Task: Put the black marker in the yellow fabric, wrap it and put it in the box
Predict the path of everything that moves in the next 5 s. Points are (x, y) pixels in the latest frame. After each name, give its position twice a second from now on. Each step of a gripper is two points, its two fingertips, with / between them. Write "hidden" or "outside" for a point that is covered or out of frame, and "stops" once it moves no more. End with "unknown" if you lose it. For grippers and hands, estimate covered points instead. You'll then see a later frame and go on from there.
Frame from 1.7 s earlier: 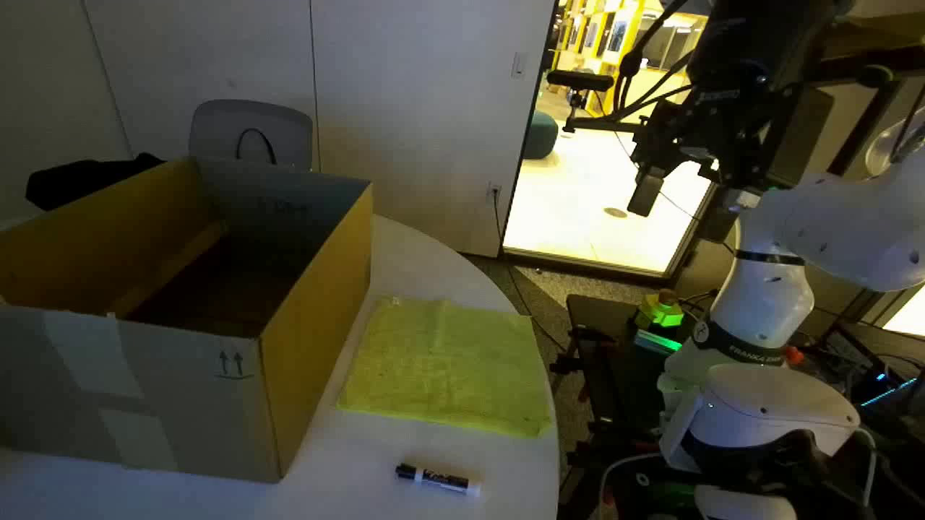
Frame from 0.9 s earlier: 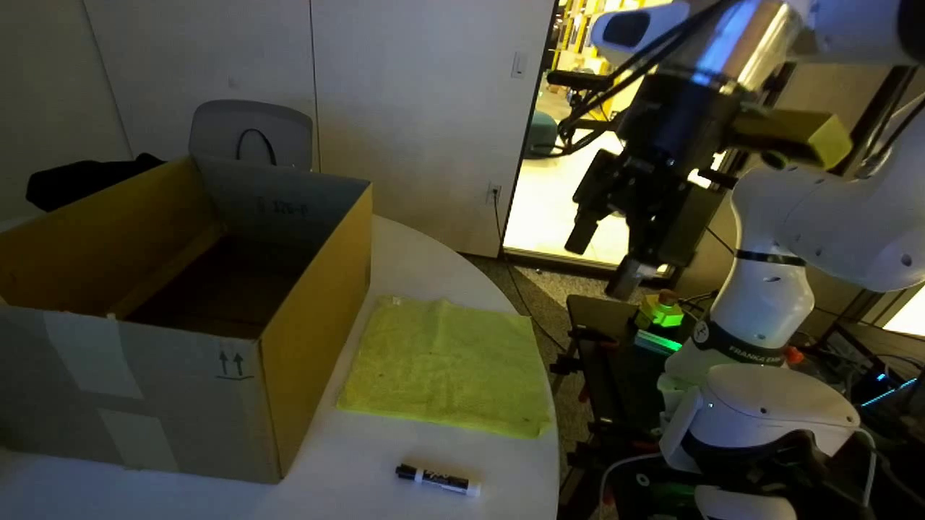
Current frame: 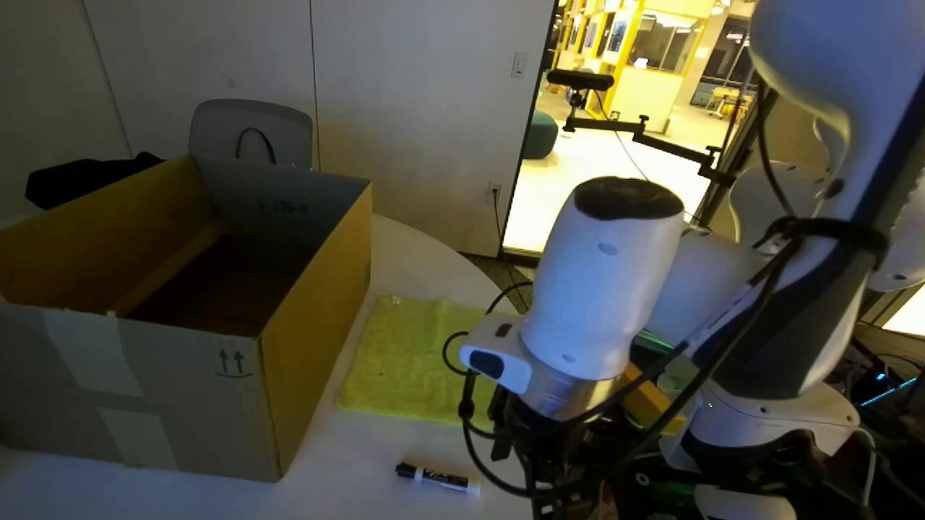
black and white marker: (438, 480) (438, 480) (438, 480) (438, 480) (438, 480) (438, 479) (439, 477) (441, 476) (450, 408) (456, 354) (463, 342)
gripper: (498, 460)/outside (445, 487)/outside (429, 480)/outside (436, 463)/outside (449, 463)/outside (446, 476)/(449, 519) (447, 493)/(449, 507) (449, 481)/(450, 495) (465, 404)/(464, 415) (459, 344)/(455, 353) (473, 341)/(469, 350)

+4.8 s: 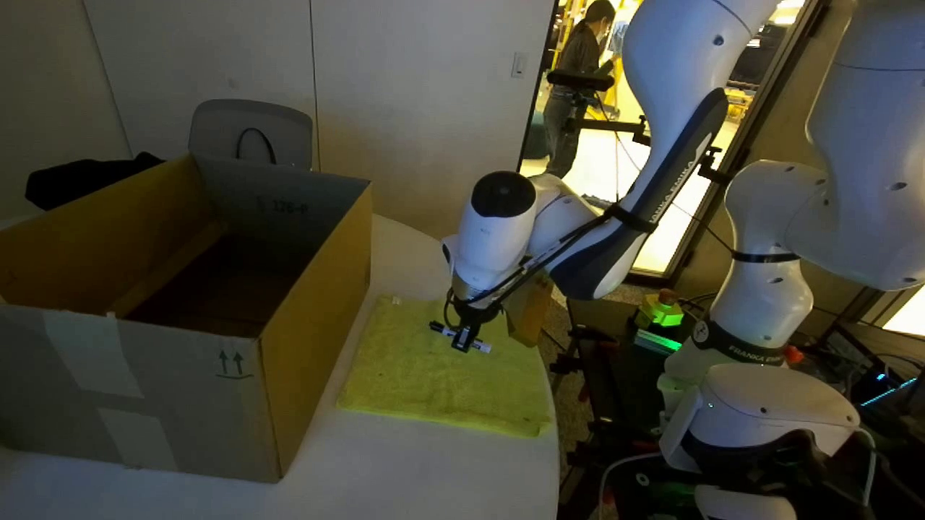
black and white marker: (461, 338) (467, 349) (473, 360) (473, 360) hidden hidden hidden hidden (476, 390) (476, 388) hidden
yellow cloth: (447, 365) (445, 368) (444, 370) (444, 370) (445, 370) (445, 370) (445, 370) (445, 382) (446, 394) (450, 388) (457, 376)
gripper: (468, 337)/(464, 345) (478, 351)/(475, 360) (483, 345)/(474, 371) (472, 342)/(457, 387) (461, 395)/(452, 447) (465, 418)/(461, 469) (464, 411)/(460, 458) (462, 429)/(460, 458) (464, 452)/(464, 456) (471, 425)/(471, 431) (493, 372)/(492, 376)

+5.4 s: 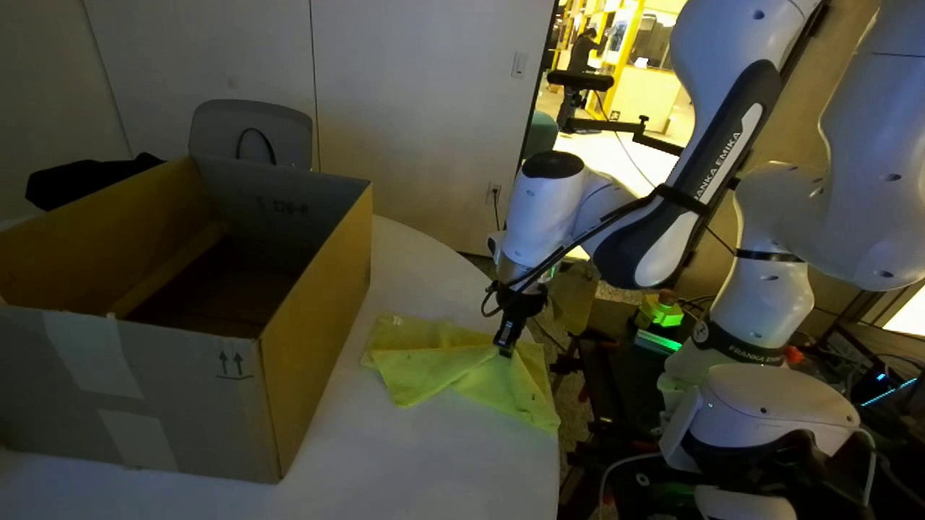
yellow cloth: (462, 368) (464, 370) (464, 370) (464, 370) (464, 370) (464, 370) (464, 365) (464, 365) (463, 365) (459, 372) (452, 389)
gripper: (506, 350)/(504, 354) (518, 350)/(508, 367) (523, 338)/(503, 369) (512, 340)/(493, 367) (507, 331)/(488, 355) (503, 335)/(485, 357) (496, 346)/(485, 360) (486, 352)/(480, 359) (469, 347)/(467, 350) (461, 361)/(460, 364) (471, 402)/(471, 415)

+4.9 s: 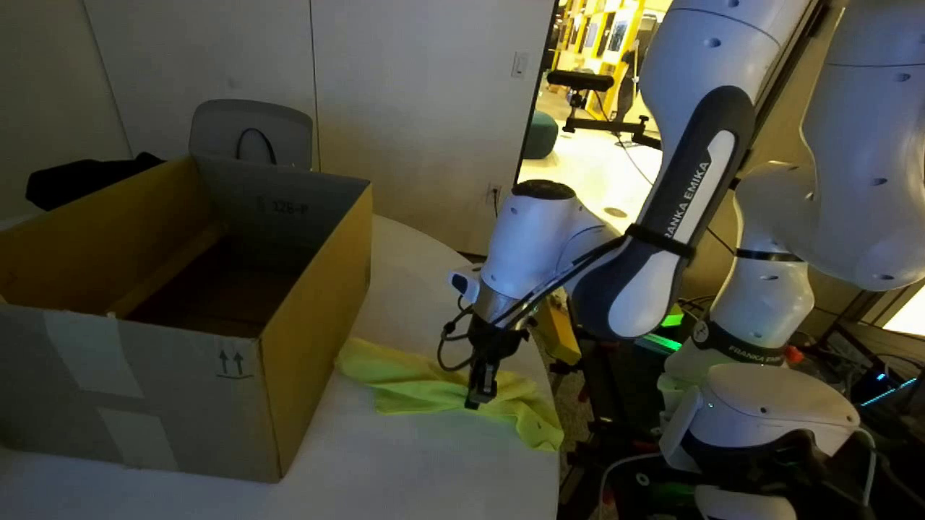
yellow cloth: (452, 389) (451, 391) (449, 393) (448, 394) (448, 395) (448, 394) (448, 390) (457, 340) (398, 234) (290, 170) (237, 214)
gripper: (470, 398)/(470, 406) (467, 414)/(473, 455) (463, 384)/(472, 436) (464, 367)/(468, 413) (467, 378)/(467, 422) (467, 392)/(467, 420) (465, 383)/(465, 394) (453, 327)/(451, 337) (399, 202)/(392, 211) (290, 121)/(274, 124) (227, 157)/(207, 161)

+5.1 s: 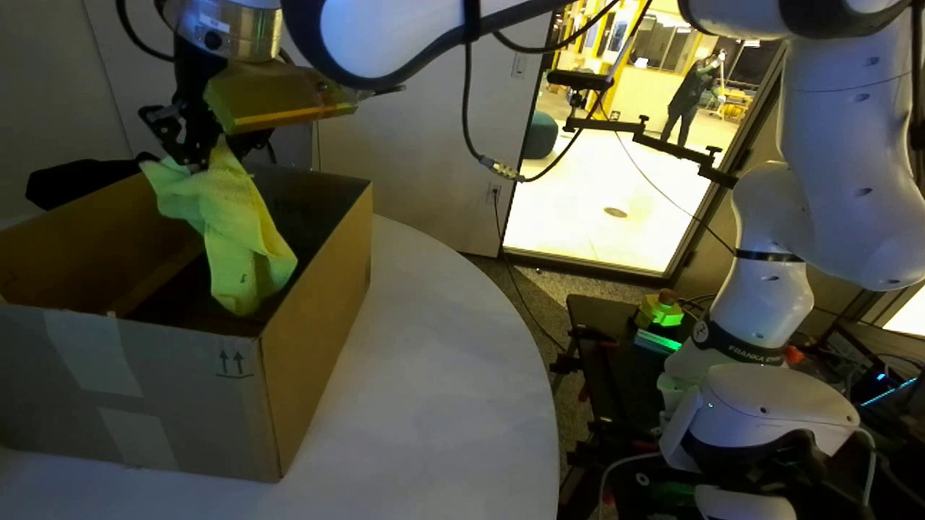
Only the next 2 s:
yellow cloth: (223, 225) (249, 319) stops
gripper: (229, 170)/(201, 177) (230, 135)/(156, 150) (262, 119)/(176, 136) (440, 173)/(400, 207) (561, 212)/(544, 251)

